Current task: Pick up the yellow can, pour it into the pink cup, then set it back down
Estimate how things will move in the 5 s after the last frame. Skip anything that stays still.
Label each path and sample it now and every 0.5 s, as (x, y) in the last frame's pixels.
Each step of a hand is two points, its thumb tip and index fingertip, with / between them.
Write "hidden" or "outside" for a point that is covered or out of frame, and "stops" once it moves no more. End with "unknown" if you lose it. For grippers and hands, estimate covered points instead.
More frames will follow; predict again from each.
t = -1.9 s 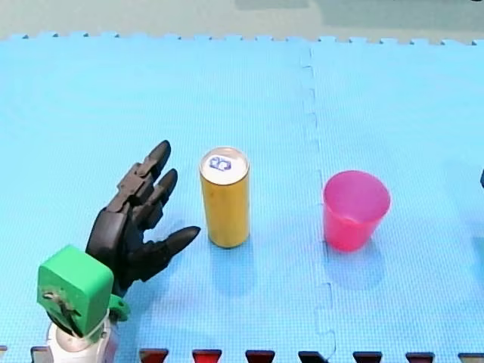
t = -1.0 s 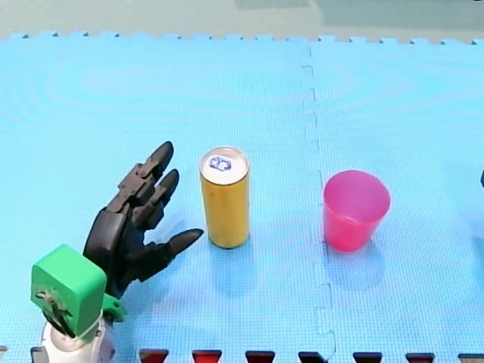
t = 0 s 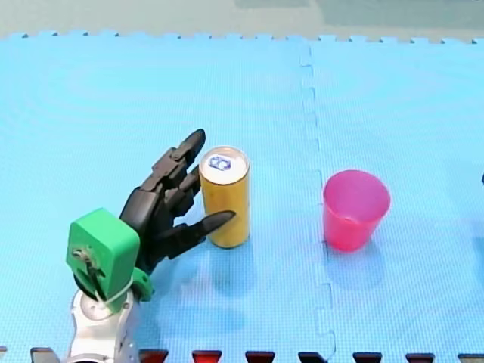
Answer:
yellow can: (225, 197) (227, 197) (230, 197) (233, 197) (231, 194) (228, 188) (225, 182) (226, 156) (235, 124) (253, 116) (297, 124)
left robot hand: (234, 213)/(203, 130) (241, 215)/(210, 132) (249, 219)/(220, 137) (256, 222)/(230, 141) (250, 213)/(225, 144) (246, 203)/(222, 149) (243, 195)/(217, 148) (247, 181)/(227, 119) (251, 156)/(241, 84) (262, 150)/(261, 77) (297, 156)/(314, 87)

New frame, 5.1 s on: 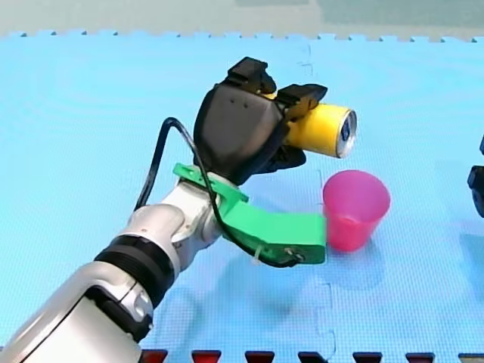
yellow can: (306, 126) (309, 127) (309, 127) (308, 126) (308, 126) (307, 126) (307, 125) (300, 121) (304, 132) (278, 159) (228, 176)
left robot hand: (305, 158)/(326, 89) (304, 160)/(332, 98) (300, 158)/(333, 106) (299, 157)/(330, 110) (299, 156)/(329, 109) (299, 156)/(328, 108) (299, 156)/(328, 107) (303, 154)/(323, 93) (314, 167)/(316, 89) (294, 184)/(277, 118) (245, 188)/(213, 145)

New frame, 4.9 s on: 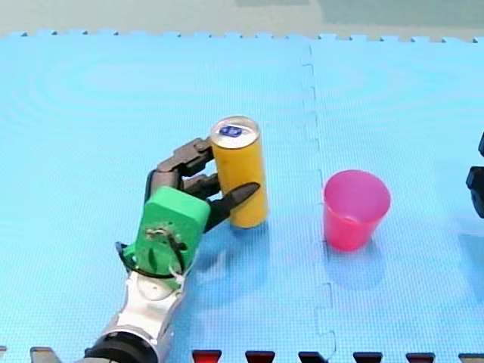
yellow can: (240, 172) (192, 188) (190, 199) (203, 204) (209, 204) (203, 203) stops
left robot hand: (259, 185)/(228, 138) (208, 197)/(172, 165) (209, 212)/(173, 170) (224, 223)/(190, 168) (231, 227)/(197, 167) (232, 236)/(182, 167) (232, 241)/(168, 167) (231, 242)/(167, 166) (201, 249)/(127, 171) (187, 244)/(118, 162) (179, 237)/(119, 151)

